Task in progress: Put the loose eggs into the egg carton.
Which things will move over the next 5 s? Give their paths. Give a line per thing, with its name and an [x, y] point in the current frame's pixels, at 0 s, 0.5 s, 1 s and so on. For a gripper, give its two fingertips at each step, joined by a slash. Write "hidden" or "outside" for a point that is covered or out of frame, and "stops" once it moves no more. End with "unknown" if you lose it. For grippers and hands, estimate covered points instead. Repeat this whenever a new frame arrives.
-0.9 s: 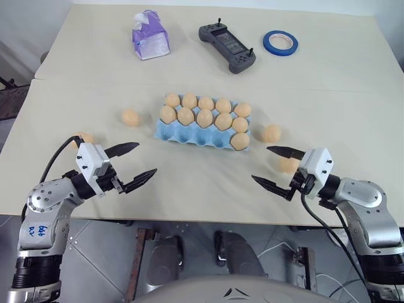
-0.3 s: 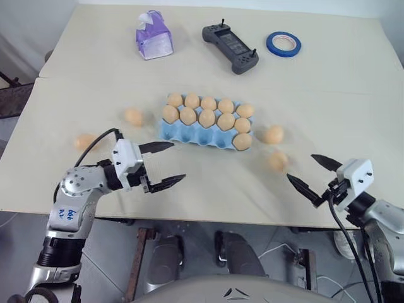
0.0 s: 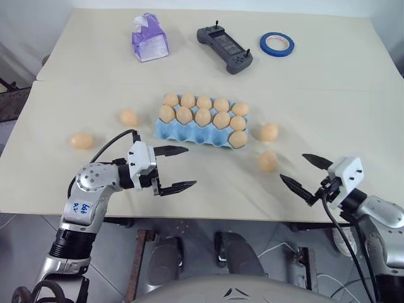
brown egg: [268, 161] [272, 162] [270, 162] [240, 144] [222, 134] [220, 134] [219, 133] [221, 133] hidden [217, 133] [219, 134]
brown egg: [269, 132] [272, 133] [271, 132] [272, 132] [273, 133] [271, 132] [271, 131] [264, 129] [218, 124] [198, 133] [199, 133]
left gripper: [189, 150]/[197, 181] [183, 157]/[192, 187] [177, 157]/[189, 186] [161, 151]/[178, 178] [157, 142]/[175, 168] [175, 131]/[190, 159] [177, 137]/[191, 166] [164, 139]/[181, 165] [140, 141]/[161, 162] [130, 141]/[154, 160] [87, 148]/[118, 158]
right gripper: [302, 155]/[280, 174] [266, 148]/[249, 167] [258, 149]/[249, 160] [232, 126]/[220, 146] [253, 121]/[234, 143] [314, 142]/[287, 158] [290, 124]/[268, 141] [259, 119]/[245, 129] [211, 112]/[199, 126] [198, 109]/[184, 136] [250, 132]/[237, 160]

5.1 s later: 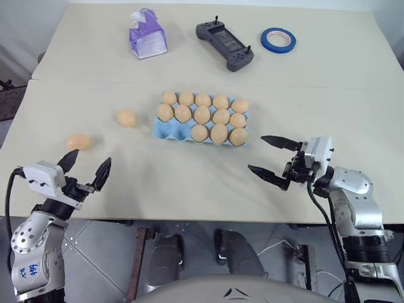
brown egg: [127, 118] [133, 116] [129, 115] [150, 120] [171, 124] [183, 128] stops
brown egg: [78, 143] [86, 138] [83, 139] [82, 139] [82, 138] [80, 139] [81, 138] [83, 138] [80, 139] [114, 130] [152, 128]
left gripper: [79, 149]/[110, 157] [96, 115]/[126, 121] [117, 109]/[146, 109] [144, 109]/[167, 116] [171, 110]/[189, 124] [170, 113]/[190, 132] [103, 137]/[130, 143] [37, 160]/[70, 155] [63, 137]/[96, 135] [115, 120]/[134, 127] [152, 116]/[167, 132]
right gripper: [261, 137]/[247, 165] [243, 138]/[229, 168] [244, 136]/[229, 165] [246, 134]/[230, 162] [248, 132]/[231, 159] [248, 131]/[231, 159] [242, 132]/[229, 162] [237, 134]/[226, 166] [236, 135]/[224, 167] stops

